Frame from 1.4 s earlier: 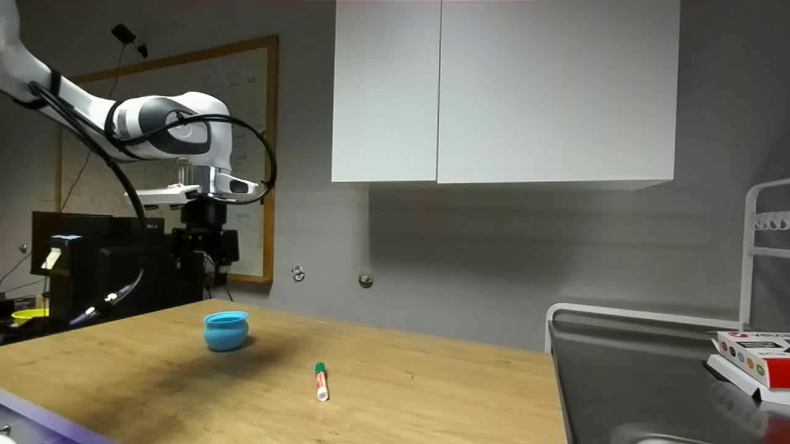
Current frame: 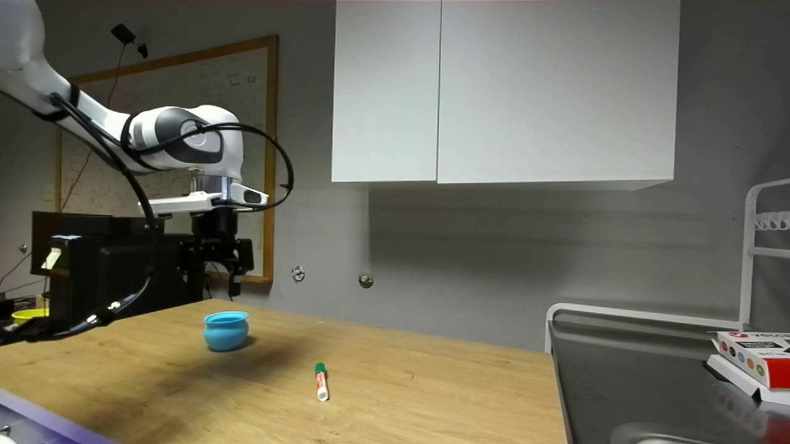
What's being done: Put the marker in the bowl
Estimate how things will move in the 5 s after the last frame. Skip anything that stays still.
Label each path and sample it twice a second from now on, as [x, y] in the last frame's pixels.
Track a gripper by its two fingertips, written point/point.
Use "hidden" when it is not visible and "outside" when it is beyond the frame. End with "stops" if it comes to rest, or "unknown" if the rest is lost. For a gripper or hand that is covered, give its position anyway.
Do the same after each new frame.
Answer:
green-capped marker: [321, 381] [321, 381] [321, 381] [321, 381] [321, 381] [321, 381] [321, 381] [321, 380] [322, 373] [315, 339] [287, 294]
gripper: [234, 295]/[195, 295] [273, 323]/[224, 324] [314, 342]/[265, 341] [336, 347]/[292, 346] [343, 362]/[299, 359] [343, 368]/[300, 365] [339, 378]/[296, 374] [333, 379]/[313, 378] [330, 374]/[320, 373] [331, 336]/[321, 336] [305, 287]/[297, 286]

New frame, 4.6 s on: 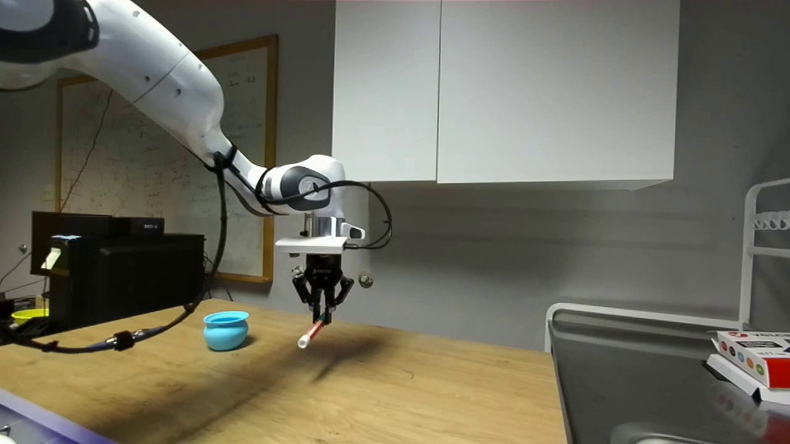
green-capped marker: [314, 331] [280, 285] [262, 254] [253, 254] [250, 280] [237, 298] [234, 304] [243, 304] [252, 305] [255, 309] [228, 317]
gripper: [328, 326]/[319, 325] [298, 279]/[291, 278] [276, 243]/[271, 241] [262, 243]/[258, 241] [260, 270]/[257, 269] [246, 287]/[243, 286] [243, 289]/[240, 288] [252, 290]/[249, 289] [261, 294]/[259, 293] [265, 301]/[263, 300] [266, 302]/[259, 300]

